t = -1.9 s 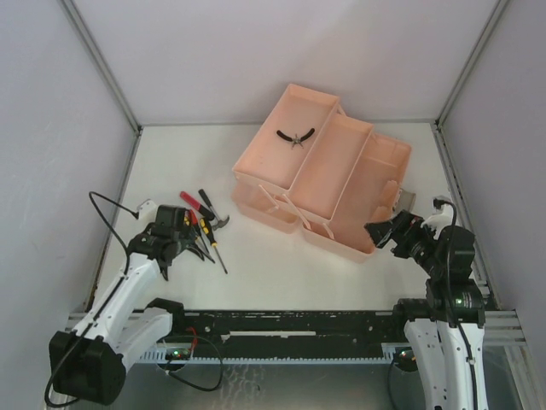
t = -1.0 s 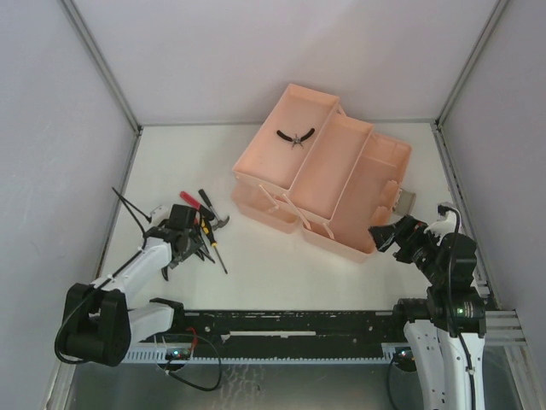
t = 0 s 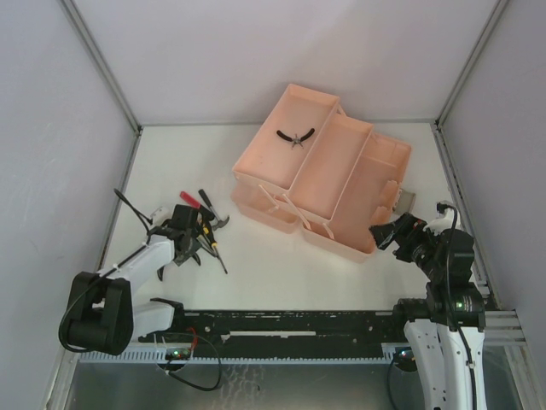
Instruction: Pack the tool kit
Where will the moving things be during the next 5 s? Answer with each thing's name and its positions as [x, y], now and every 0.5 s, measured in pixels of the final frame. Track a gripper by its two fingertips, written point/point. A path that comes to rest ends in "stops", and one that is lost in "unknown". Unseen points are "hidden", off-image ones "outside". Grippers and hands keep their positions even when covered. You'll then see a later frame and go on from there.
large black-handled pliers: [177, 254] [177, 254] [177, 254] [177, 254] [179, 253] [182, 248] [187, 239] [192, 231] [222, 229] [258, 229] [270, 230]
robot's left gripper: [182, 257]/[192, 249] [185, 254]/[192, 248] [183, 256]/[191, 248] [184, 254]/[191, 248] [186, 253]/[192, 247] [190, 250]/[190, 250] [181, 239]/[181, 239] [200, 234]/[200, 234] [238, 231]/[238, 231] [263, 243]/[263, 243] [275, 247]/[275, 247]
robot's right gripper: [373, 227]/[395, 236] [373, 227]/[395, 236] [373, 227]/[395, 235] [373, 227]/[395, 235] [373, 227]/[395, 235] [373, 227]/[395, 235] [368, 231]/[390, 235] [357, 238]/[376, 234] [351, 240]/[363, 232] [308, 250]/[316, 243] [283, 235]/[292, 231]

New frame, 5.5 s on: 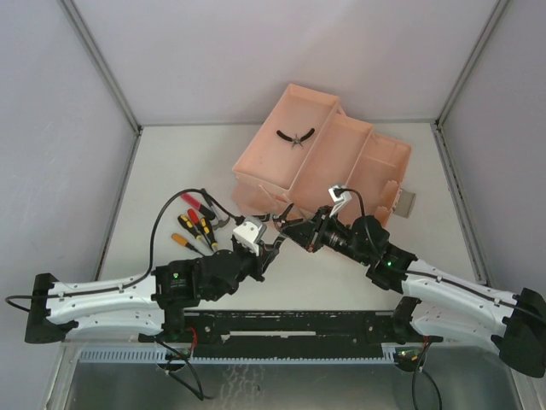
large black-handled pliers: [273, 231] [276, 235] [279, 239] [280, 242] [280, 244] [279, 241] [280, 207] [288, 137] [280, 142] [278, 154] [277, 160]
robot's left gripper: [276, 247]/[276, 247] [256, 239]/[277, 252] [229, 227]/[256, 242] [247, 229]/[265, 244] [255, 232]/[264, 246] [259, 236]/[261, 241] [248, 202]/[251, 207] [261, 141]/[265, 144] [254, 149]/[257, 152] [256, 158]/[260, 162] [255, 164]/[258, 168]
robot's right gripper: [283, 230]/[283, 230] [287, 230]/[287, 230] [293, 234]/[293, 234] [292, 241]/[292, 241] [290, 242]/[290, 242] [291, 243]/[291, 243] [308, 233]/[319, 226] [354, 223]/[368, 221] [357, 223]/[372, 222] stops

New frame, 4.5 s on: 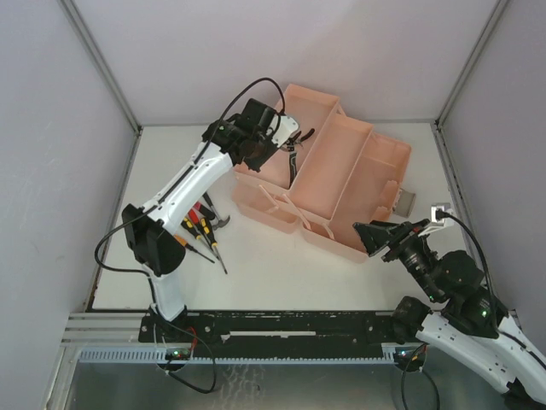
large black-handled pliers: [278, 155] [277, 160] [274, 165] stops
robot's left gripper: [257, 158]/[260, 162] [254, 164]/[258, 168] [253, 163]/[259, 170] [255, 157]/[261, 162] [257, 164]/[260, 167] [260, 161]/[263, 164] [264, 150]/[273, 160] [207, 129]/[241, 145] [168, 198]/[200, 189] [168, 240]/[193, 221] [174, 254]/[192, 232]
robot's right gripper: [356, 223]/[371, 222] [357, 223]/[373, 222] [360, 225]/[375, 224] [364, 226]/[378, 226] [374, 226]/[388, 227] [375, 226]/[390, 228] [375, 226]/[390, 228] [365, 229]/[383, 228] [374, 234]/[394, 232] [376, 233]/[398, 233] [379, 230]/[401, 233]

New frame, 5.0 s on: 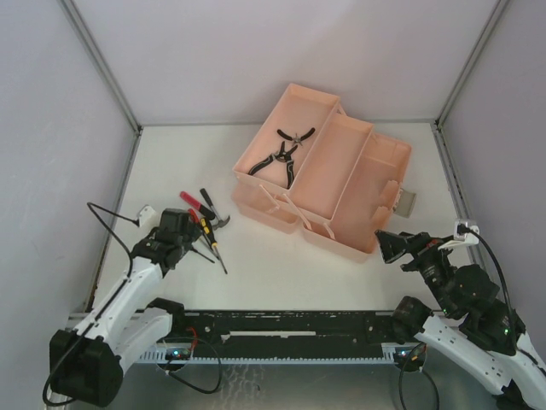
orange-handled screwdriver: [191, 248] [191, 248] [191, 248] [191, 248] [191, 248] [191, 247] [192, 247] [192, 246] [200, 235] [209, 224] [255, 223]
robot's left gripper: [173, 254]/[192, 232] [179, 253]/[195, 237] [183, 255]/[194, 242] [185, 251]/[194, 239] [186, 248]/[192, 240] [187, 246]/[191, 242] [188, 248]/[193, 240] [190, 245]/[190, 245] [183, 234]/[183, 234] [208, 219]/[208, 219] [258, 217]/[258, 217]
robot's right gripper: [379, 230]/[401, 233] [380, 229]/[402, 233] [382, 229]/[404, 233] [383, 228]/[404, 233] [383, 228]/[405, 233] [383, 227]/[405, 232] [385, 226]/[406, 232] [390, 226]/[410, 233] [380, 227]/[401, 231] [332, 236]/[351, 229] [308, 248]/[322, 236]

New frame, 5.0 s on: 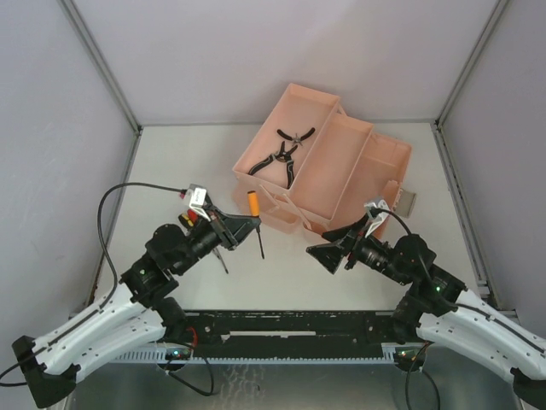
orange-handled screwdriver: [256, 223] [268, 220] [284, 229] [292, 234] [313, 218] [348, 191] [344, 178] [325, 171] [312, 177] [303, 179] [303, 179]
robot's left gripper: [258, 217]/[259, 217] [270, 214]/[270, 214] [287, 223]/[288, 224] [294, 229]/[294, 229] [283, 228]/[295, 237] [246, 227]/[267, 232] [212, 233]/[237, 233] [203, 238]/[230, 237] [207, 241]/[234, 242] [198, 242]/[226, 237] [183, 243]/[210, 230]
robot's right gripper: [308, 248]/[321, 236] [294, 253]/[304, 239] [285, 257]/[291, 248] [289, 252]/[289, 250] [298, 243]/[298, 243] [337, 207]/[337, 207] [335, 191]/[335, 191] [320, 182]/[320, 182] [309, 180]/[314, 183] [323, 170]/[330, 175] [337, 204]/[352, 209]

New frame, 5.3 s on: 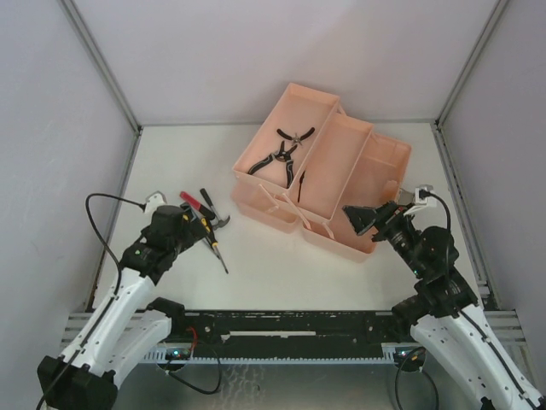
black and yellow screwdriver: [197, 235] [197, 235] [197, 235] [197, 235] [197, 235] [197, 235] [195, 237] [194, 243] [201, 246] [220, 243] [240, 241]
robot's left gripper: [177, 242]/[202, 225] [179, 246]/[199, 231] [178, 235]/[192, 224] [178, 232]/[190, 222] [178, 230]/[189, 222] [179, 231]/[189, 222] [182, 229]/[189, 224] [182, 232]/[189, 226] [183, 237]/[185, 236] [179, 219]/[182, 216] [226, 222]/[229, 220]
robot's right gripper: [346, 206]/[362, 208] [359, 207]/[377, 211] [360, 206]/[378, 212] [361, 206]/[379, 212] [361, 207]/[380, 214] [362, 207]/[381, 214] [362, 208]/[381, 215] [362, 208]/[381, 215] [362, 208]/[380, 215] [342, 212]/[359, 213] [308, 242]/[320, 227]

